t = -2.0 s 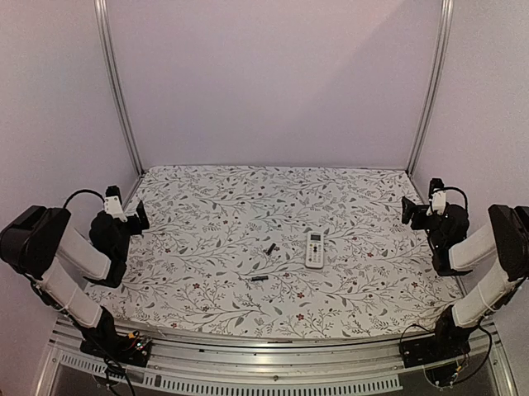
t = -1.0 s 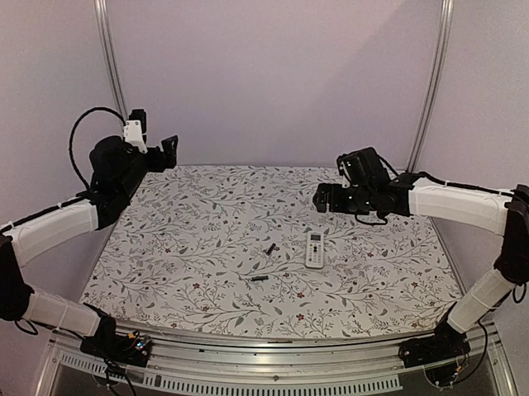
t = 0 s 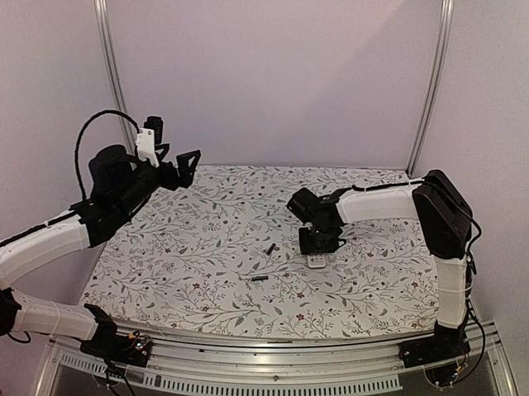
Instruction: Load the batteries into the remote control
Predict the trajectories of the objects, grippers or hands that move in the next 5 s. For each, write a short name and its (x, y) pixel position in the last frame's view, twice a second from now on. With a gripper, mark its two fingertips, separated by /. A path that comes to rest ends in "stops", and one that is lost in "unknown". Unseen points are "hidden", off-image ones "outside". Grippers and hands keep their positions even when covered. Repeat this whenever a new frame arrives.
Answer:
white remote control: (316, 250) (292, 219) (254, 173) (234, 174) (229, 174) (227, 165) (220, 157) (220, 159) (225, 169) (226, 173) (227, 167)
small white battery cover: hidden hidden hidden hidden hidden hidden (222, 171) (220, 172) (220, 179) (221, 183) (219, 177)
robot's left gripper: (169, 147)/(199, 154) (189, 152)/(213, 164) (237, 187)/(235, 223) (241, 187)/(239, 218) (243, 195)/(242, 209) (240, 189)/(243, 203) (221, 175)/(235, 180) (214, 172)/(229, 182) (213, 176)/(226, 191) (214, 180)/(226, 196) (217, 182)/(228, 199)
robot's right gripper: (308, 249)/(323, 248) (296, 180)/(312, 180) (252, 161)/(260, 150) (225, 178)/(232, 163) (220, 184)/(227, 169) (223, 186)/(240, 158) (240, 146)/(264, 135) (222, 170)/(247, 158) (231, 139)/(260, 135) (223, 181)/(241, 177) (228, 180)/(241, 177)

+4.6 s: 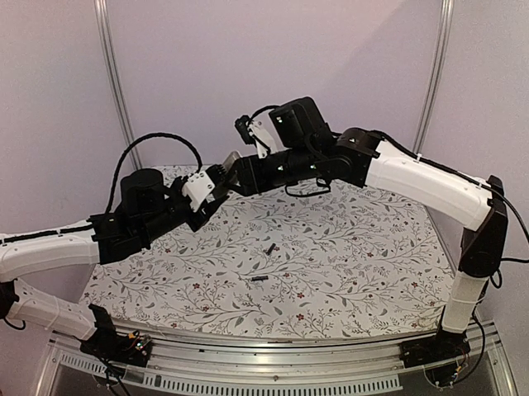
white remote control: (226, 173) (227, 165) (229, 157) (231, 149) (235, 139) (238, 133) (239, 137) (237, 146) (232, 137) (227, 159) (223, 204)
small white battery cover: (221, 184) (218, 175) (216, 166) (213, 157) (216, 147) (218, 142) (219, 146) (219, 156) (214, 144) (213, 160) (214, 201)
robot's left gripper: (215, 181)/(226, 197) (217, 184)/(228, 200) (208, 179)/(228, 207) (187, 164)/(212, 212) (202, 130)/(233, 192) (210, 125)/(242, 184) (202, 100)/(241, 163) (221, 130)/(239, 172) (222, 133)/(235, 168) (216, 133)/(226, 162) (222, 200)/(226, 224)
robot's right gripper: (225, 181)/(242, 177) (228, 180)/(241, 178) (232, 179)/(238, 177) (239, 148)/(241, 146) (249, 131)/(248, 126) (255, 132)/(252, 127) (255, 137)/(253, 133) (251, 144)/(250, 140) (250, 147)/(250, 137) (293, 156)/(313, 119) (249, 234)/(250, 185)

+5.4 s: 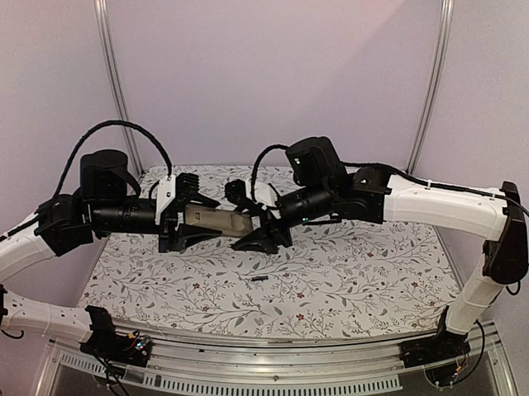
white remote control: (218, 220) (218, 221) (228, 199) (228, 201) (229, 205) (233, 209) (235, 212) stops
small white battery cover: (208, 217) (207, 218) (221, 194) (221, 196) (224, 201) (232, 206) (236, 209) stops
robot's left gripper: (219, 208)/(221, 233) (217, 195)/(221, 245) (208, 181)/(214, 231) (224, 181)/(229, 221) (229, 186)/(231, 216) (232, 192)/(239, 219) (240, 202)/(246, 228) (239, 202)/(246, 228) (239, 202)/(246, 228) stops
robot's right gripper: (233, 247)/(231, 218) (232, 243)/(231, 221) (238, 228)/(238, 202) (239, 230)/(238, 205) (239, 233)/(238, 205) (260, 181)/(275, 161) (240, 208)/(253, 199) (237, 213)/(246, 205) (235, 212)/(243, 205) (233, 210)/(241, 203) (236, 208)/(246, 203)

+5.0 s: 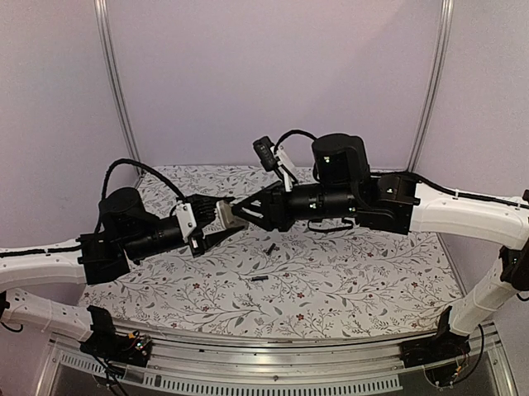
white remote control: (232, 215) (234, 213) (254, 198) (243, 193) (236, 198) (236, 227) (240, 230) (288, 231) (302, 285) (303, 290) (303, 290)
small white battery cover: (234, 212) (251, 208) (297, 246) (330, 242) (352, 238) hidden hidden (352, 238) hidden hidden (352, 238)
robot's left gripper: (235, 202)/(243, 226) (235, 200)/(244, 222) (257, 193)/(265, 210) (253, 183)/(262, 199) (231, 181)/(239, 201) (237, 210)/(237, 238) (243, 216)/(243, 244) (203, 163)/(227, 206) (196, 174)/(225, 203) (193, 173)/(222, 200) (187, 170)/(216, 193)
robot's right gripper: (236, 208)/(246, 203) (266, 201)/(279, 197) (305, 219)/(318, 218) (324, 235)/(342, 234) (295, 239)/(311, 221) (253, 258)/(254, 207) (242, 247)/(242, 224) (292, 252)/(296, 236) (307, 298)/(307, 284) (307, 308)/(307, 279) (267, 253)/(273, 219)

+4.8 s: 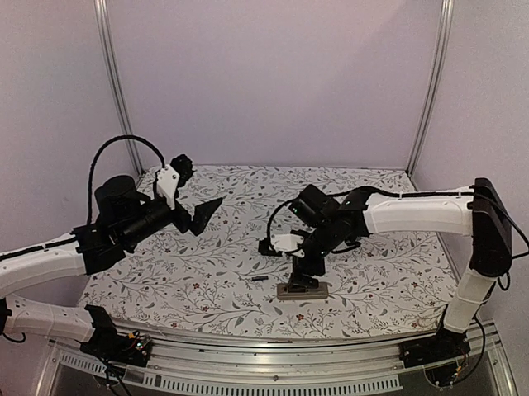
black battery: (260, 278) (260, 278) hidden (260, 278) (260, 278) (261, 276) (282, 242) (286, 253) (285, 261) (286, 265) (286, 266)
robot's left gripper: (193, 174)/(221, 200) (177, 167)/(208, 186) (176, 167)/(206, 185) (175, 167)/(205, 184) (173, 166)/(204, 183) (188, 174)/(209, 194) (234, 224)/(239, 262) (265, 244)/(261, 268) (276, 248)/(273, 263) (278, 255)/(277, 260) (280, 255)/(280, 257)
robot's right gripper: (289, 289)/(289, 256) (246, 240)/(256, 218) (251, 281)/(257, 262) (259, 282)/(262, 271) (258, 280)/(259, 277) (259, 274)/(260, 272) (278, 240)/(279, 238) (283, 252)/(283, 250) (281, 264)/(282, 262) stops

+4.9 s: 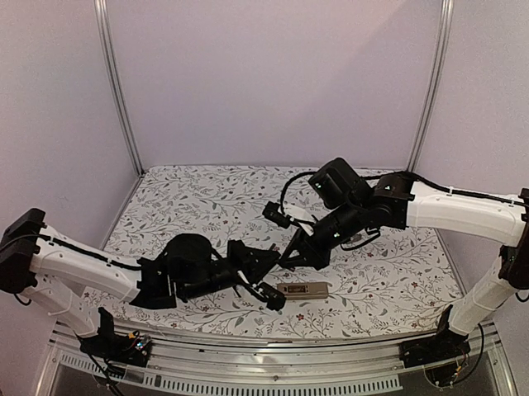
black battery: (286, 266) hidden (285, 281) (290, 285) (292, 287) stops
robot's left gripper: (279, 257)/(278, 258) (279, 261)/(279, 263) (274, 282)/(274, 284) (284, 284)/(284, 286) (286, 290)/(287, 292) (282, 287)/(283, 289) (281, 287)/(281, 288) (284, 285)/(285, 287) (288, 282)/(288, 282) (287, 283)/(287, 283) (278, 279)/(280, 285)
robot's right gripper: (280, 265)/(281, 263) (290, 257)/(301, 240) (316, 264)/(335, 254) (321, 264)/(343, 262) (321, 264)/(343, 263) (321, 263)/(343, 262) (320, 264)/(342, 263) (317, 270)/(335, 266) (316, 270)/(333, 265) (309, 266)/(321, 259) (308, 276)/(318, 268)

